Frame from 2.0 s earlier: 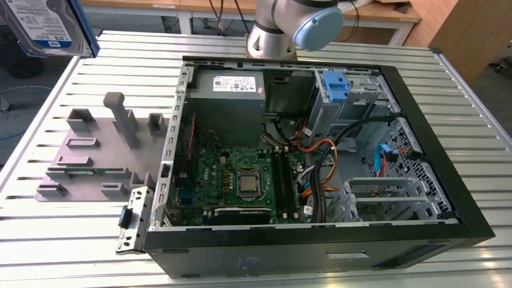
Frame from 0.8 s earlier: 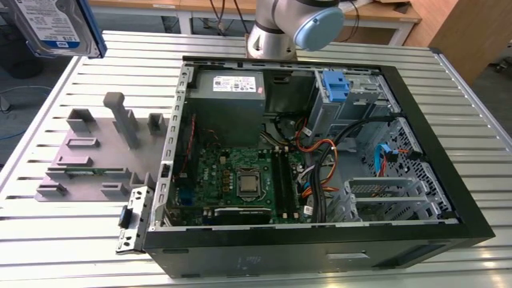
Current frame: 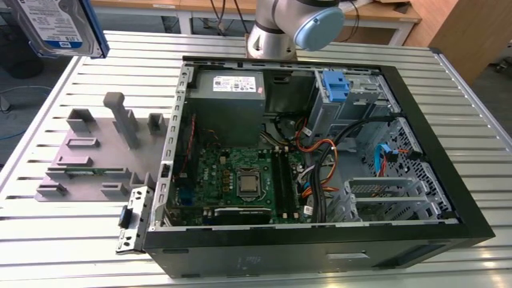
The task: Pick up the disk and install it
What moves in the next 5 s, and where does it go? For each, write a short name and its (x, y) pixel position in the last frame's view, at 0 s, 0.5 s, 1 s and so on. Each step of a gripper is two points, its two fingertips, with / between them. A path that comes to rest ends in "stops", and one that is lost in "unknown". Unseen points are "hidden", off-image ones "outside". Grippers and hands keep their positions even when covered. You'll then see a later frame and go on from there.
hard disk in blue caddy: (52, 13) (53, 13) (56, 13) (60, 13) (63, 13) (66, 14) (70, 14) (74, 14) (76, 14) stops

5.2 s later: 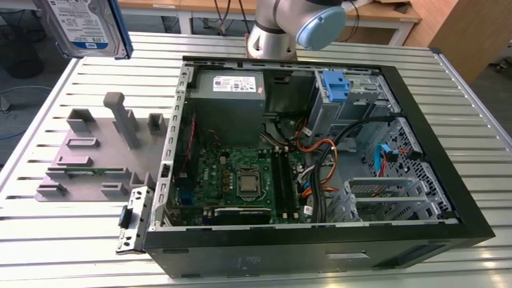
hard disk in blue caddy: (79, 14) (83, 14) (88, 14) (92, 14) (97, 14) (102, 14) (107, 14) (113, 14) (121, 14) (130, 14) (138, 14)

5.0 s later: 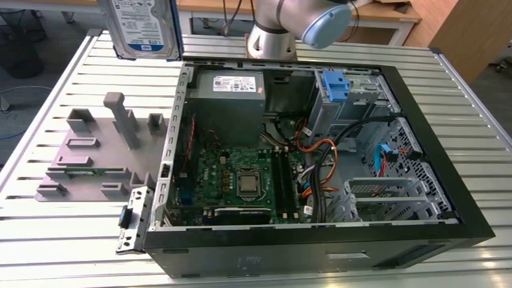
hard disk in blue caddy: (138, 14) (148, 15) (156, 15) (162, 15) (165, 17) (168, 19) (170, 20) (170, 20) (178, 20) (186, 21) (193, 21)

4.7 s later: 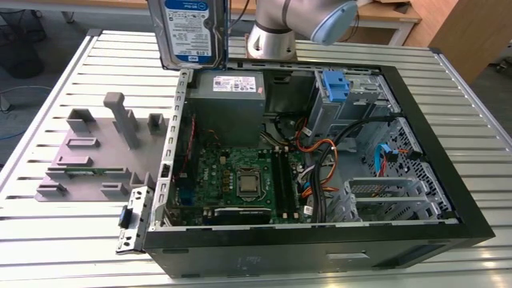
hard disk in blue caddy: (189, 21) (195, 21) (201, 21) (208, 22) (209, 22) (209, 23) (209, 24) (211, 25) (214, 27) (220, 28) (226, 28)
gripper: outside outside outside outside outside outside outside/(208, 1) outside/(209, 3) outside/(212, 5) outside/(218, 6) outside/(226, 6)

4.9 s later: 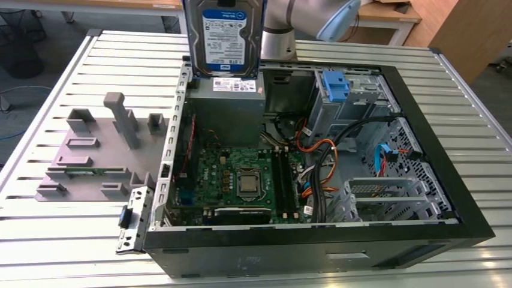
hard disk in blue caddy: (225, 28) (232, 29) (241, 29) (249, 29) (257, 30) (266, 30) (272, 30) (278, 30) (284, 30) (288, 31) (288, 32)
gripper: outside/(224, 6) outside/(232, 7) outside/(241, 7) outside/(250, 8) outside/(259, 9) outside/(269, 9) (276, 0)/(278, 10) (285, 1)/(286, 10) (290, 1)/(292, 11) stops

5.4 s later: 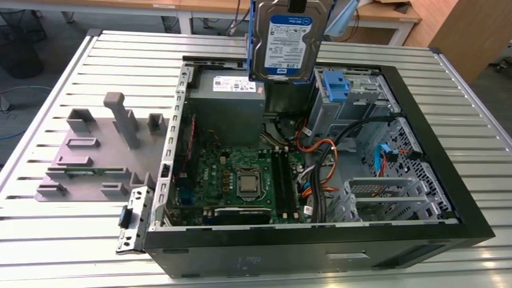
hard disk in blue caddy: (289, 33) (289, 35) (290, 37) (290, 39) (291, 41) (292, 44) (292, 46) (293, 49) (293, 52) (294, 55) (294, 57)
gripper: (291, 3)/(293, 12) (292, 4)/(294, 14) (292, 6)/(294, 16) (293, 8)/(295, 18) (293, 11)/(296, 21) (294, 13)/(296, 23) (295, 15)/(297, 25) (295, 17)/(298, 28) (296, 20)/(298, 31) (297, 23)/(299, 34) (297, 25)/(300, 37)

